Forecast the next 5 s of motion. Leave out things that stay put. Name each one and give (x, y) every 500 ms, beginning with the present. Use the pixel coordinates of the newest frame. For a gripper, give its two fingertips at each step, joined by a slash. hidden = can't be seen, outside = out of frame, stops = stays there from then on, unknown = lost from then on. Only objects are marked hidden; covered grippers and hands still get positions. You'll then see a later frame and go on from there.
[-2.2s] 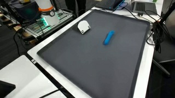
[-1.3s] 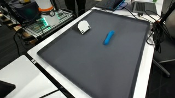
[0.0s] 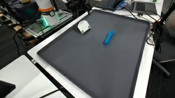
white dough scraper: (84, 27) (84, 27) (84, 27) (84, 27) (84, 27) (84, 27) (84, 27) (84, 27) (85, 25) (86, 22) (91, 16)
gripper: (79, 16)/(89, 15) (80, 20)/(89, 20) (79, 22)/(88, 23) (80, 22)/(88, 23) (80, 23)/(89, 24) (82, 24)/(88, 26) (84, 25)/(86, 26) (86, 26)/(86, 26) (86, 25)/(87, 25) (87, 21)/(88, 21) (90, 14)/(91, 14)

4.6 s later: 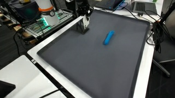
white dough scraper: (86, 22) (92, 15) (99, 15) (105, 16) (105, 17) (106, 20) (109, 24) (111, 22) (112, 21) (111, 23) (112, 25)
gripper: (87, 20)/(88, 20) (92, 13)/(92, 13) (100, 12)/(100, 12) (102, 16)/(102, 16) (102, 16)/(102, 16) (103, 21)/(103, 21) (106, 25)/(106, 25) (108, 23)/(108, 23) (109, 21)/(110, 21) (109, 24)/(109, 23) (109, 25)/(110, 25)

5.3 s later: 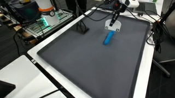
white dough scraper: (113, 26) (114, 27) (115, 28) (114, 28) (114, 29) (113, 29) (112, 29) (110, 29) (108, 28) (108, 27) (109, 23)
gripper: (110, 26)/(111, 26) (112, 27)/(112, 27) (112, 28)/(112, 28) (112, 28)/(112, 28) (111, 29)/(111, 29) (110, 29)/(110, 29) (110, 29)/(110, 29) (108, 29)/(108, 28) (106, 28)/(106, 28) (105, 27)/(105, 27) (107, 23)/(107, 23)

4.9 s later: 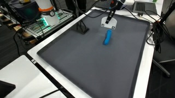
white dough scraper: (109, 23) (110, 22) (110, 24) (111, 27) (111, 29) (111, 29) (110, 30) (110, 31) (109, 31) (106, 31) (104, 29)
gripper: (107, 23)/(107, 23) (108, 22)/(108, 22) (108, 25)/(108, 24) (109, 28)/(109, 28) (109, 29)/(109, 29) (108, 30)/(108, 30) (108, 31)/(108, 31) (108, 31)/(108, 31) (106, 31)/(106, 31) (104, 31)/(104, 31) (102, 30)/(102, 30)

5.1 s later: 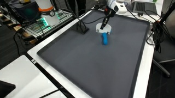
white dough scraper: (104, 29) (105, 25) (105, 26) (106, 28) (107, 30) (107, 31) (106, 32) (106, 33) (106, 33) (104, 33) (103, 33)
gripper: (101, 29)/(101, 29) (103, 26)/(103, 26) (103, 27)/(103, 26) (103, 29)/(103, 29) (104, 31)/(104, 31) (105, 32)/(105, 31) (105, 33)/(105, 33) (104, 34)/(104, 33) (104, 34)/(104, 33) (102, 34)/(102, 33) (100, 34)/(100, 33)

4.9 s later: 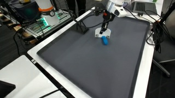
white dough scraper: (103, 33) (103, 31) (103, 29) (104, 28) (106, 31) (108, 33) (108, 34) (107, 35) (106, 36) (104, 36) (102, 35)
gripper: (101, 34)/(101, 33) (98, 32)/(99, 32) (100, 30)/(100, 29) (102, 29)/(102, 29) (104, 32)/(104, 31) (105, 34)/(105, 34) (106, 35)/(106, 35) (105, 36)/(105, 36) (105, 37)/(105, 36) (102, 37)/(102, 36) (99, 36)/(99, 36)

